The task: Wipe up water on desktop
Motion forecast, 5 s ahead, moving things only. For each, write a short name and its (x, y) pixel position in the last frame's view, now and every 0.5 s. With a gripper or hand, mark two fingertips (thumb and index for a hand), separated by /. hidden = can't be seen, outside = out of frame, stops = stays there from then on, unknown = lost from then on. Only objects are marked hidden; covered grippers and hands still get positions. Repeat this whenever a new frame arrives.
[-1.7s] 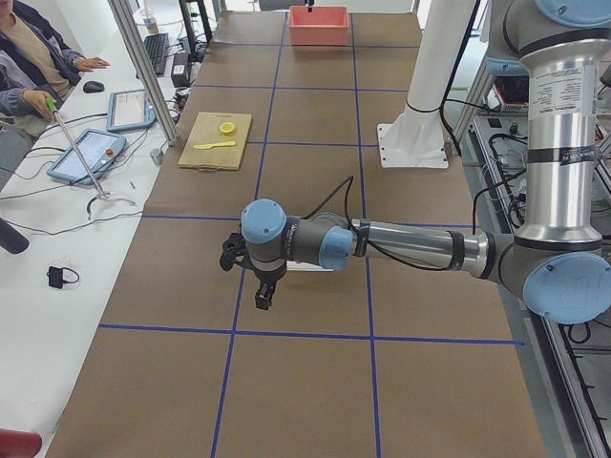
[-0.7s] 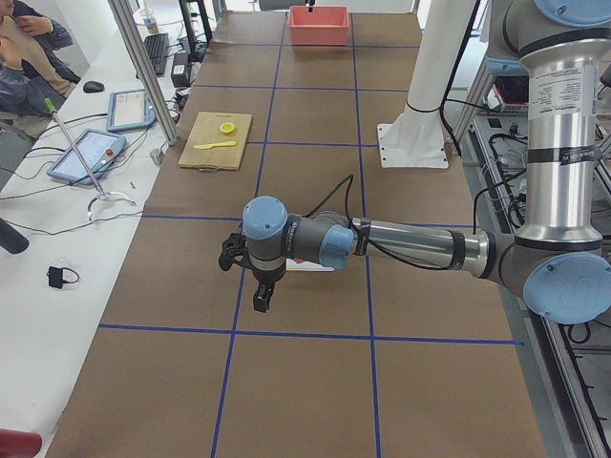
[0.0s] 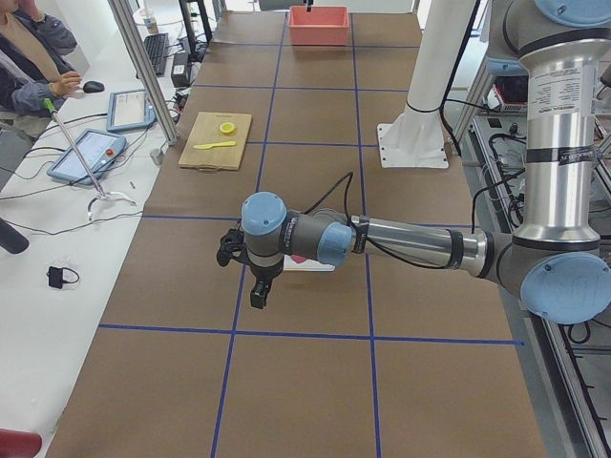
hand on the left: (75, 76)/(82, 80) (76, 76)/(83, 81) (77, 76)/(84, 81) (82, 78)/(91, 83) (88, 79)/(98, 84) (94, 81)/(105, 86) stops
hand on the right: (22, 10)/(16, 3) (26, 9)/(21, 2) (31, 8)/(27, 1) (71, 20)/(72, 14) (111, 32)/(118, 27) (151, 43)/(163, 40) stops
robot's left gripper: (262, 303)/(274, 273) (261, 299)/(274, 269) (260, 297)/(273, 267) (258, 292)/(272, 263) (263, 250)/(270, 222) (275, 216)/(275, 191) (285, 207)/(279, 184) (289, 209)/(283, 188) (288, 210)/(284, 194) (294, 220)/(290, 204) (291, 225)/(286, 210)

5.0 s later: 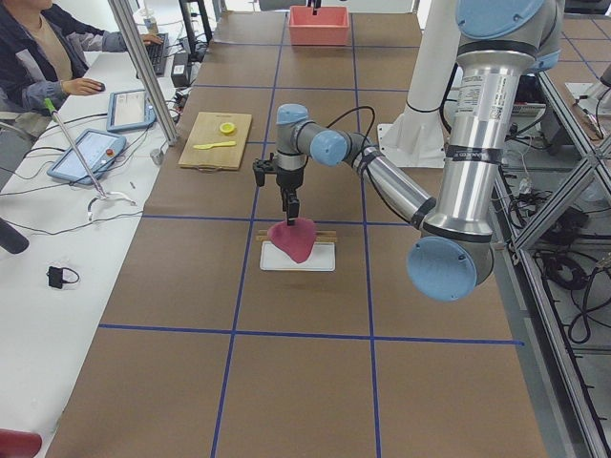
pink cloth: (293, 239) (293, 239) (293, 239) (293, 239) (293, 239) (293, 239) (293, 238) (288, 205) (282, 166) (279, 127) (278, 104)
hand on the right: (151, 44)/(162, 41) (151, 44)/(162, 41) (151, 43)/(162, 41) (150, 42)/(161, 40) (148, 42)/(158, 40) (142, 41)/(150, 38) stops
robot's left gripper: (290, 225)/(286, 211) (289, 226)/(285, 215) (286, 229)/(283, 219) (286, 228)/(283, 219) (287, 228)/(284, 218) (287, 227)/(285, 218) (288, 225)/(287, 220) (289, 209)/(289, 209) (280, 156)/(280, 156) (276, 107)/(276, 107) (279, 78)/(279, 78)
robot's right gripper: (317, 16)/(313, 8) (317, 16)/(312, 8) (317, 16)/(312, 8) (317, 16)/(312, 8) (317, 16)/(312, 8) (318, 17)/(313, 9) (318, 17)/(314, 10) (318, 17)/(313, 9) (314, 16)/(310, 9) (309, 16)/(305, 10) (299, 19)/(296, 16)

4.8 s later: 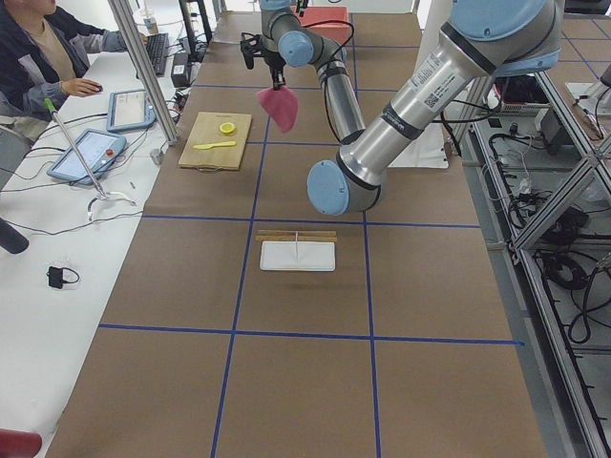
pink cloth: (279, 107) (278, 100) (278, 93) (277, 86) (278, 86) (280, 87) (283, 86) (285, 85) (288, 84) stops
robot's left gripper: (277, 91)/(277, 91) (280, 71)/(280, 71) (276, 68)/(276, 68) (275, 70)/(275, 69) (275, 70)/(274, 70) (277, 72)/(277, 71) (283, 70)/(283, 70) (285, 69)/(285, 69) (285, 68)/(285, 68) (285, 70)/(284, 62) (278, 72)/(275, 51)
robot's right gripper: (304, 18)/(301, 14) (295, 20)/(292, 18) (290, 34)/(286, 33) (285, 51)/(280, 50) (285, 63)/(277, 60) (290, 74)/(280, 69) (294, 78)/(283, 73) (291, 76)/(288, 75) (293, 76)/(292, 76) (294, 76)/(293, 75) (296, 72)/(295, 71)

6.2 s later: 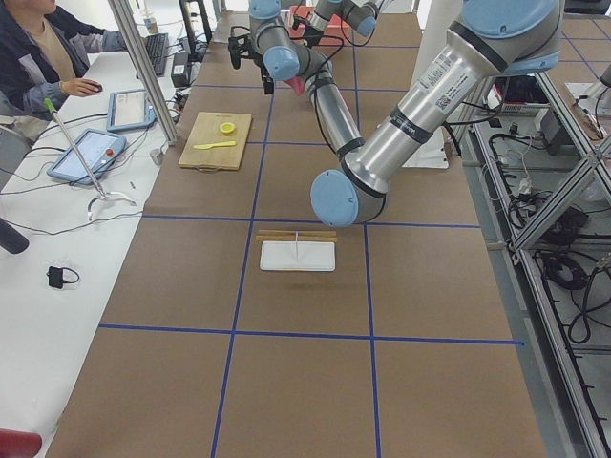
pink cloth: (294, 76) (300, 91) (306, 105) (309, 107) (308, 95) (304, 104) (304, 116) (305, 127) (306, 108) (307, 97) (307, 105)
robot's left gripper: (268, 93)/(265, 71) (264, 103)/(261, 81) (264, 106)/(261, 83) (264, 104)/(262, 81) (265, 104)/(262, 80) (265, 103)/(263, 80) (265, 104)/(262, 80) (258, 116)/(257, 92) (236, 153)/(240, 130) (217, 204)/(228, 182) (214, 237)/(228, 214)
robot's right gripper: (297, 69)/(297, 69) (307, 95)/(307, 95) (314, 108)/(314, 108) (314, 99)/(314, 98) (311, 84)/(311, 84) (305, 97)/(305, 96) (310, 116)/(310, 116) (308, 118)/(308, 118) (307, 99)/(307, 98) (309, 88)/(309, 87) (310, 99)/(310, 98)

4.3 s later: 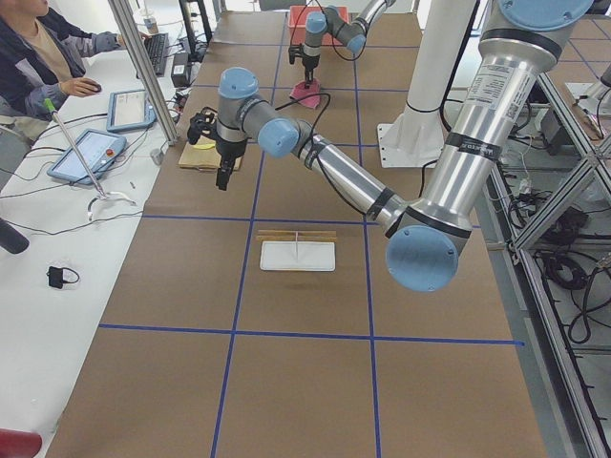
pink cloth: (306, 94) (307, 102) (307, 102) (305, 82) (304, 63) (305, 42) (307, 19) hidden hidden hidden hidden
robot's left gripper: (223, 188)/(231, 165) (213, 230)/(227, 207) (216, 245)/(231, 223) (215, 247)/(230, 224) (216, 247)/(230, 224) (215, 247)/(230, 223) (216, 245)/(230, 221) (217, 245)/(232, 221) (217, 245)/(232, 221) (218, 247)/(232, 223) (226, 268)/(240, 241)
robot's right gripper: (308, 89)/(308, 88) (309, 92)/(308, 91) (314, 113)/(314, 112) (313, 104)/(313, 103) (307, 64)/(306, 63) (308, 28)/(308, 28) (311, 6)/(311, 5) (322, 1)/(321, 0) (327, 4)/(325, 0) (325, 3)/outside (315, 1)/outside

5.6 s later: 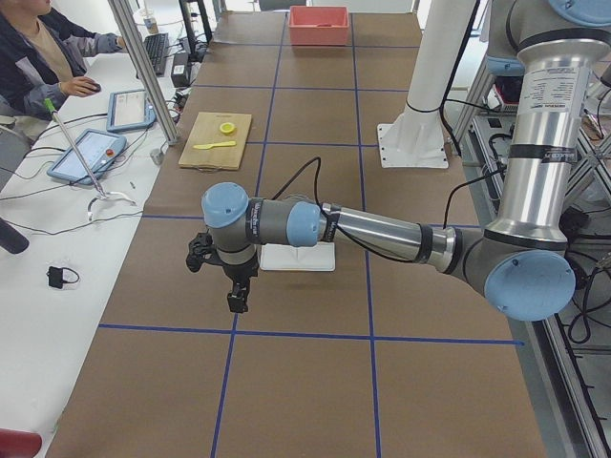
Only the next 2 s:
robot's left gripper: (245, 311)/(255, 279) (244, 309)/(255, 277) (243, 307)/(254, 276) (239, 303)/(252, 272) (230, 304)/(245, 274)

